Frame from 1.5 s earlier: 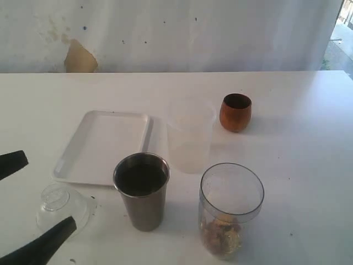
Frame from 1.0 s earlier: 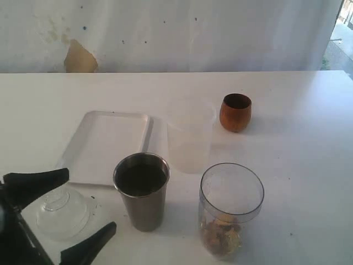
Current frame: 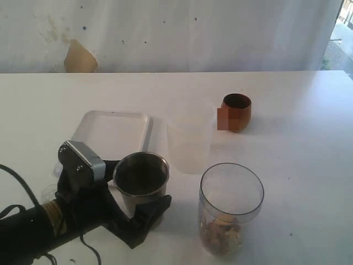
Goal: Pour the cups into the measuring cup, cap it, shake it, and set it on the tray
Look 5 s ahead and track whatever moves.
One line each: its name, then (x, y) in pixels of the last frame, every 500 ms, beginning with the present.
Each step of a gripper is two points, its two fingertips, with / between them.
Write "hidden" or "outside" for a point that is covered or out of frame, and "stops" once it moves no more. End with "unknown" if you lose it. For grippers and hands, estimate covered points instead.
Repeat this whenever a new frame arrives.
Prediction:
stainless steel cup: (142, 190) (142, 190) (142, 190) (142, 190) (142, 190) (142, 190) (140, 177) (145, 143) (158, 119) (176, 118) (189, 117)
robot's left gripper: (133, 167)/(170, 201) (137, 172)/(173, 207) (137, 171)/(173, 207) (138, 165)/(174, 201) (138, 163)/(174, 198) (142, 164)/(170, 192) (141, 150)/(170, 179) (148, 112)/(180, 138) (160, 85)/(193, 111) (178, 79)/(208, 113) (186, 91)/(212, 129)

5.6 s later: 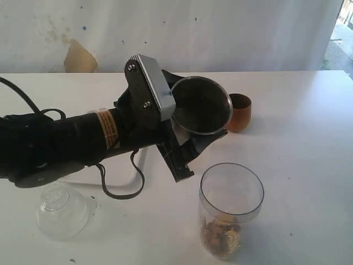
stainless steel cup: (197, 112) (201, 114) (201, 116) (203, 111) (204, 107) (205, 105) (205, 107) (206, 107) (206, 107) (207, 100) (180, 79)
robot's left gripper: (201, 85)/(224, 130) (210, 87)/(228, 136) (212, 88)/(228, 139) (213, 87)/(227, 139) (216, 71)/(229, 123) (216, 78)/(225, 130) (220, 76)/(223, 128) (226, 73)/(223, 126) (229, 74)/(222, 124) (228, 69)/(223, 121) (198, 57)/(228, 92)

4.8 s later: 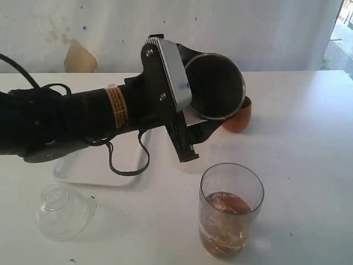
stainless steel cup: (207, 91) (138, 61) (30, 56) (28, 94) (25, 110) (25, 113) stops
robot's left gripper: (214, 62)/(233, 112) (126, 29)/(160, 47) (17, 38)/(53, 44) (19, 74)/(52, 81) (14, 92)/(47, 96) (9, 91)/(52, 97) outside/(37, 58) outside outside stops

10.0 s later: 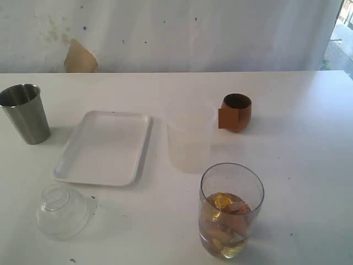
clear domed lid: (63, 213) (63, 213) (63, 213) (63, 213) (63, 213) (63, 213) (63, 213) (63, 213) (63, 213) (63, 213) (64, 204)
robot's left gripper: outside outside outside outside outside outside outside (1, 186)/(23, 193) (24, 186)/(55, 201) (47, 187)/(73, 202) (49, 192)/(69, 206)

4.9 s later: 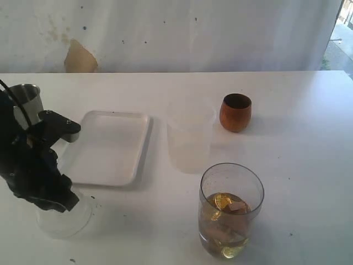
clear domed lid: (64, 211) (66, 162) (136, 110) (196, 160) (218, 158) (239, 157) (207, 122) (218, 157) (221, 181) (231, 185) (229, 190)
robot's left gripper: (49, 194)/(69, 207) (53, 147)/(75, 159) (118, 87)/(143, 104) (179, 132)/(204, 156) (220, 139)/(248, 165) (223, 128)/(250, 153) (197, 95)/(220, 121) (194, 121)/(220, 148) (208, 146)/(230, 177) (220, 146)/(243, 177) (218, 151)/(240, 183)

